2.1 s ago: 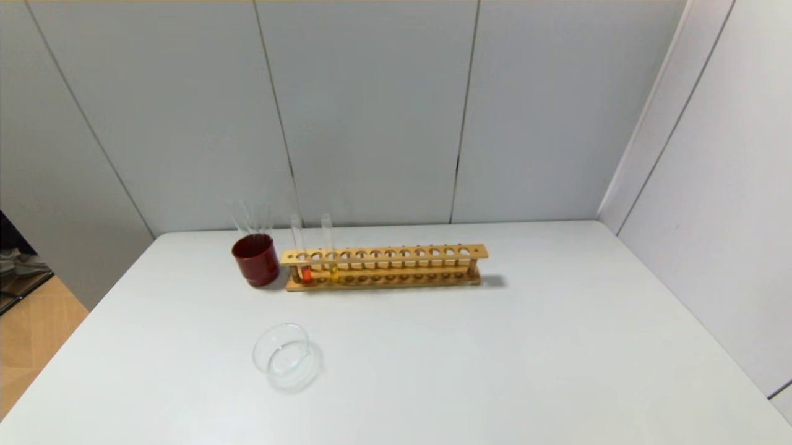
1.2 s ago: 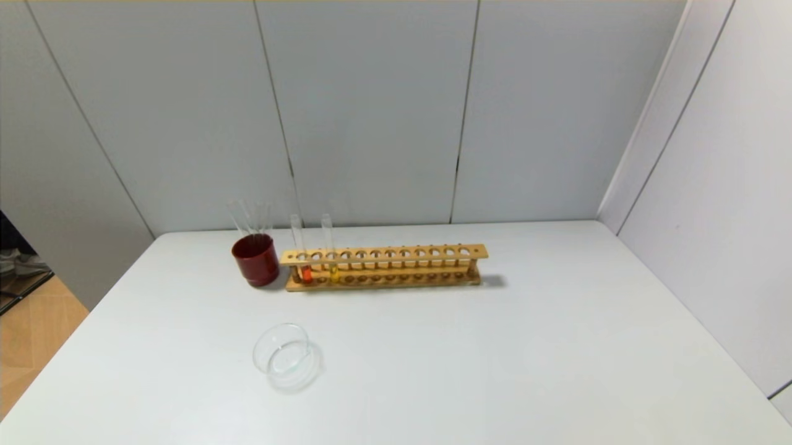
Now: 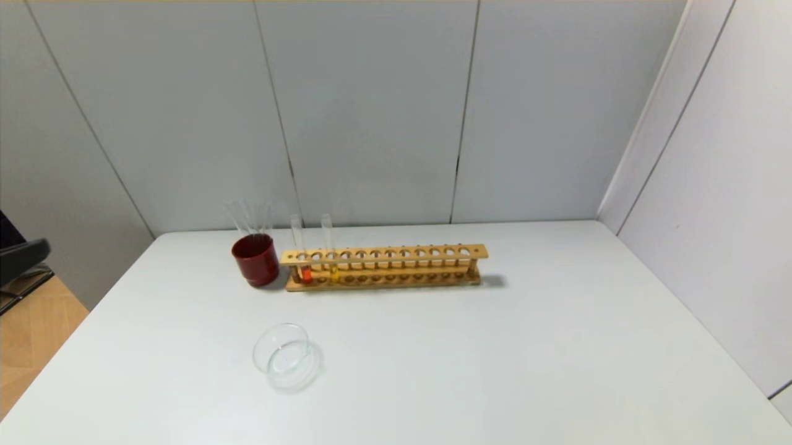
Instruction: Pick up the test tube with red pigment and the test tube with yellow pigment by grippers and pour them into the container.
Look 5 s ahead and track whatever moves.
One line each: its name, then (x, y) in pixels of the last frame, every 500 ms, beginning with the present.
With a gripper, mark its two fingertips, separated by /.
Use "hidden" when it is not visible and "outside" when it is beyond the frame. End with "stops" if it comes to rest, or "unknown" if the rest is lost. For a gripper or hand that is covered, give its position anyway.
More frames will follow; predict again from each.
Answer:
test tube with red pigment: (301, 248) (301, 248) (301, 248) (301, 248) (301, 248) (301, 248) (301, 248) (300, 248) (299, 247) (296, 229) (287, 200)
robot's left gripper: outside/(45, 233) (125, 216)/(191, 217) (209, 231)/(258, 233) (248, 229)/(292, 232) (261, 230)/(303, 234) (268, 229)/(309, 232) (272, 233)/(312, 237) (291, 237)/(307, 240) (297, 238)/(304, 239) (295, 221)/(301, 222) (285, 186)/(292, 187)

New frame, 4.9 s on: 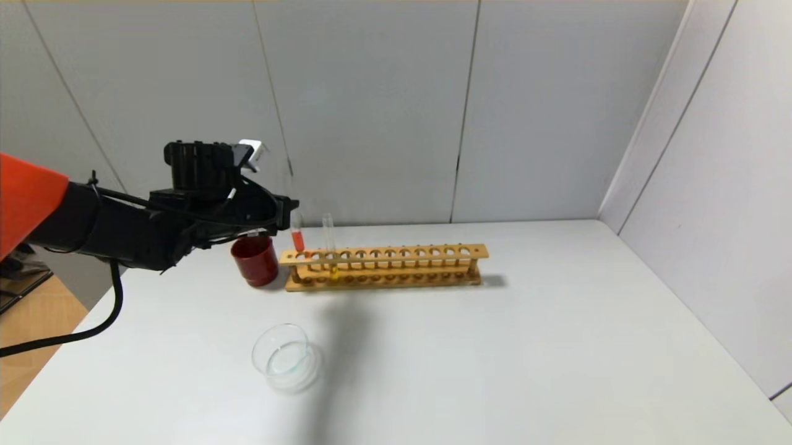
test tube with red pigment: (292, 211) (272, 172) (247, 173) (223, 221) (209, 261) (211, 262) (227, 262) (229, 247) (221, 241) (213, 250) (206, 259)
robot's left gripper: (288, 196)/(295, 197) (268, 156)/(276, 157) (244, 161)/(252, 163) (217, 211)/(227, 213) (203, 253)/(212, 256) (206, 250)/(215, 253) (226, 254)/(233, 259) (230, 245)/(237, 252) (209, 223)/(215, 231) (205, 231)/(209, 241) (204, 247)/(206, 257)

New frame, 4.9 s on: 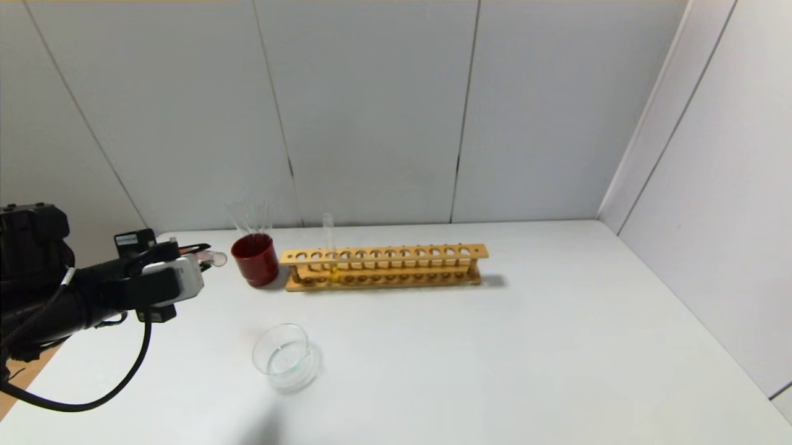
test tube with red pigment: (207, 257) (202, 268) (211, 270) (215, 279) (222, 284) (228, 285) (233, 286) (237, 285) (242, 281) stops
robot's left gripper: (204, 247)/(207, 256) (204, 261)/(206, 271) (214, 261)/(215, 270) (219, 272)/(220, 281) (227, 279)/(227, 288) (229, 279)/(228, 288) (238, 282)/(237, 291) (241, 284)/(239, 292) (249, 279)/(247, 287) stops

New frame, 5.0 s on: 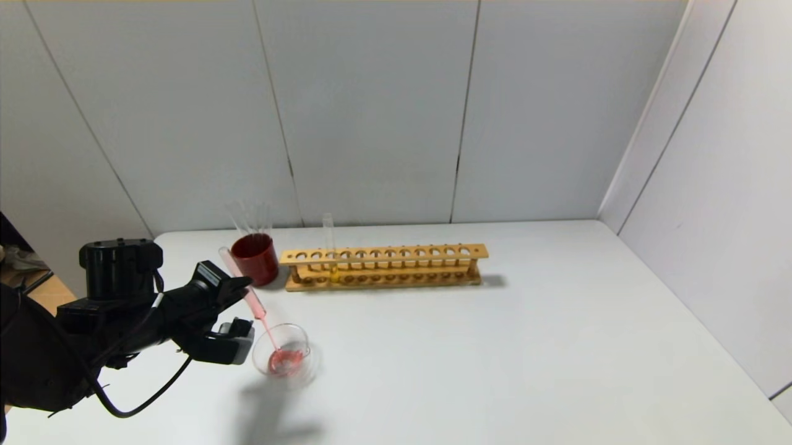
test tube with red pigment: (243, 282) (241, 278) (243, 278) (245, 275) (245, 272) (244, 270) (245, 266) (243, 260) (240, 256) (237, 255) (232, 252)
robot's left gripper: (248, 281)/(245, 288) (247, 276)/(244, 283) (247, 276)/(243, 283) (251, 276)/(247, 283) (250, 271)/(246, 277) (249, 270)/(245, 276) (250, 267)/(245, 272) (248, 260)/(243, 265) (247, 258)/(241, 262) (243, 258)/(238, 262) (238, 260)/(232, 265)

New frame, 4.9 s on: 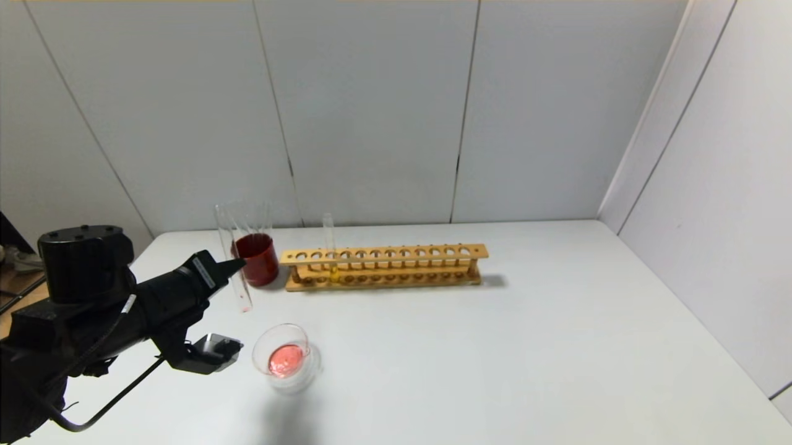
test tube with red pigment: (234, 258) (218, 210) (211, 194) (206, 184) (207, 179) (211, 189) (216, 209) (226, 224) (231, 234) (240, 249) (241, 250)
robot's left gripper: (240, 261)/(234, 266) (213, 198)/(212, 207) (186, 180)/(192, 189) (207, 160)/(216, 163) (200, 165)/(209, 165) (202, 178)/(210, 177) (204, 198)/(211, 198) (210, 208)/(218, 207) (215, 217)/(223, 216) (210, 219)/(235, 217) (198, 208)/(248, 205)

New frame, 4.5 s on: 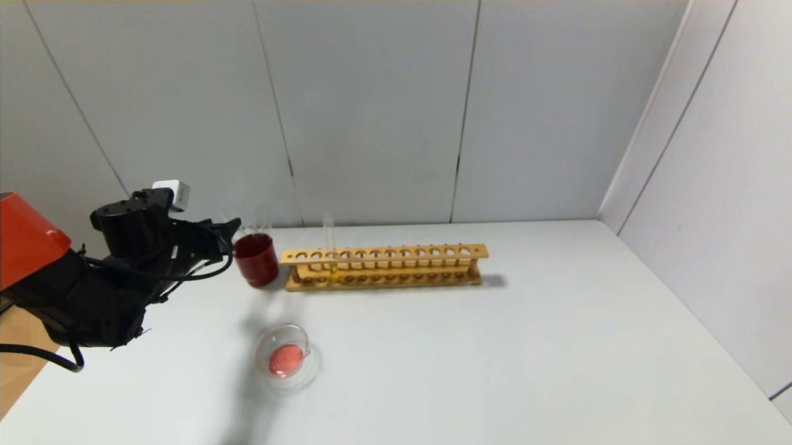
robot's left gripper: (211, 219)/(234, 217) (197, 209)/(247, 205) (230, 254)/(287, 264) (218, 304)/(280, 322) (235, 291)/(295, 306) (273, 271)/(328, 284) (287, 245)/(337, 252) (301, 234)/(348, 240) (308, 233)/(353, 238) (313, 232)/(356, 237) (327, 233)/(345, 235)

